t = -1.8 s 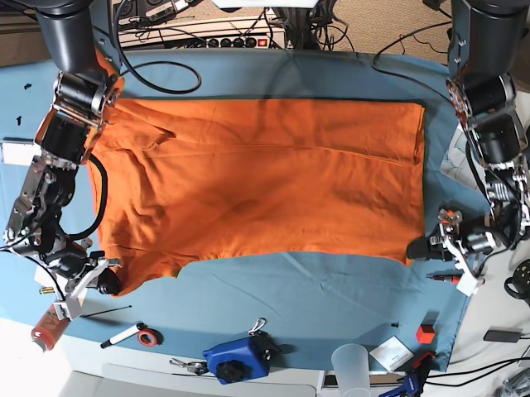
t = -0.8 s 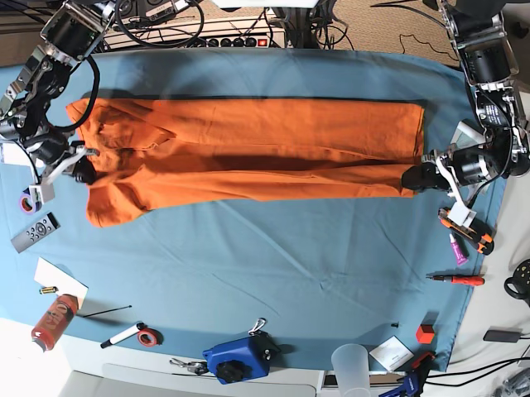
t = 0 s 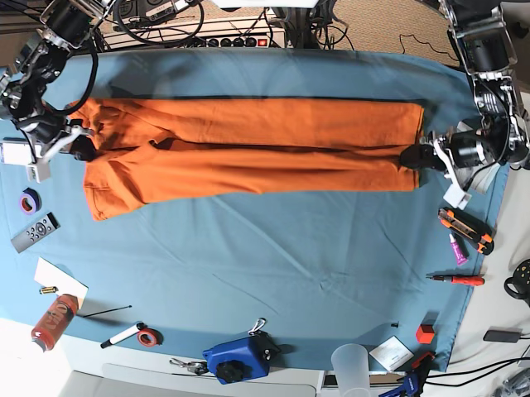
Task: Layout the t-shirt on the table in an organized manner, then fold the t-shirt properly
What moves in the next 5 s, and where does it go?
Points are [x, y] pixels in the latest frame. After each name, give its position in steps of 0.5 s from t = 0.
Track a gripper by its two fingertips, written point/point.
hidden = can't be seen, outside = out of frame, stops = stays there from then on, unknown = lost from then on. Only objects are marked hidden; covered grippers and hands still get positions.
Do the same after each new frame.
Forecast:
orange t-shirt: [244, 149] [244, 147] [244, 146] [244, 146] [244, 146] [244, 146] [244, 146] [244, 146] [253, 147] [278, 149] [256, 147]
robot's left gripper: [406, 171]/[405, 170] [406, 164]/[398, 161] [411, 176]/[402, 172] [438, 180]/[426, 176] [396, 170]/[381, 165] [412, 158]/[397, 153] [436, 162]/[409, 158] [429, 150]/[404, 152] [395, 143]/[389, 144] [438, 157]/[436, 156] [379, 147]/[376, 146]
robot's right gripper: [96, 150]/[96, 150] [95, 135]/[94, 135] [98, 138]/[96, 138] [100, 142]/[97, 142] [101, 145]/[98, 145] [101, 145]/[98, 145] [101, 144]/[98, 144] [100, 142]/[97, 142] [100, 142]/[97, 141] [101, 145]/[98, 145] [101, 147]/[98, 147]

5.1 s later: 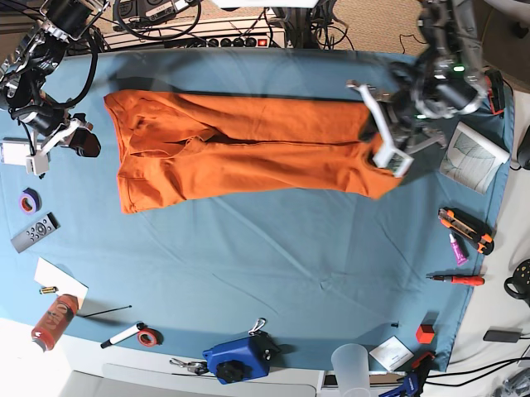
orange t-shirt: [253, 147] [235, 147] [221, 147] [219, 147] [219, 147] [219, 147] [219, 147] [219, 147] [219, 147] [186, 153] [176, 156]
robot's left gripper: [369, 145]/[366, 143] [276, 149]/[273, 147] [228, 143]/[226, 141] [235, 160]/[214, 141] [294, 162]/[273, 145] [291, 160]/[269, 143] [291, 155]/[269, 139] [291, 154]/[270, 138] [291, 155]/[270, 138] [290, 153]/[272, 139] [346, 163]/[345, 162]
robot's right gripper: [101, 147]/[98, 147] [101, 147]/[98, 147] [101, 147]/[98, 147] [101, 147]/[98, 147] [80, 162]/[65, 162] [144, 147]/[128, 149] [152, 150]/[135, 149] [133, 157]/[114, 156] [146, 153]/[132, 150] [130, 155]/[129, 155] [102, 183]/[101, 183]

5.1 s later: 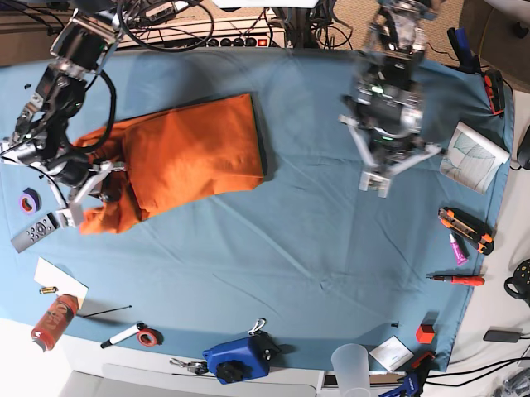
orange t-shirt: [176, 157] [190, 159] [203, 160] [206, 159] [206, 159] stops
robot's left gripper: [386, 166]/[385, 165] [403, 163]/[403, 162] [403, 163]/[403, 163] [403, 166]/[402, 166] [399, 166]/[398, 166] [388, 171]/[388, 171] [303, 175]/[303, 175] [228, 159]/[228, 159] [235, 156]/[233, 154] [264, 168]/[237, 158] [262, 158]/[237, 154]
robot's right gripper: [118, 187]/[117, 187] [181, 187]/[179, 187] [221, 156]/[220, 157] [273, 127]/[264, 141] [188, 196]/[188, 196] [237, 117]/[236, 117] [175, 174]/[175, 174] [165, 157]/[165, 157] [166, 157]/[165, 157] [163, 157]/[162, 157] [149, 154]/[148, 154]

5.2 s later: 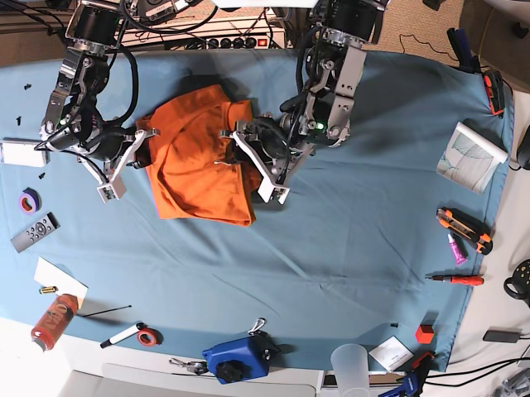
orange t-shirt: [202, 157] [233, 155] [265, 153] [274, 174] [267, 194] [263, 200] stops
robot's left gripper: [255, 159]/[233, 157] [237, 150]/[233, 150] [276, 149]/[272, 147] [308, 199]/[306, 194] [264, 239]/[263, 234] [284, 277]/[277, 265] [361, 287]/[361, 286] [428, 217]/[428, 217] [444, 112]/[443, 112] [449, 14]/[449, 14] outside
robot's right gripper: [149, 154]/[149, 154] [148, 156]/[147, 157] [101, 184]/[101, 184] [101, 182]/[101, 182] [103, 175]/[102, 175] [104, 175]/[103, 175] [113, 182]/[113, 182] [142, 185]/[142, 185] [154, 99]/[153, 100] [152, 12]/[152, 12] outside

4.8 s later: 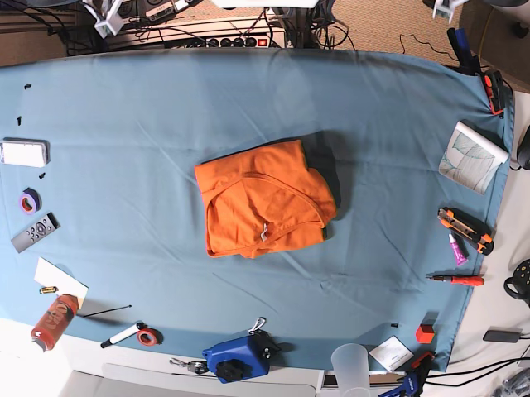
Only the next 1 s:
robot's left gripper: outside outside [398, 1]/[398, 1]

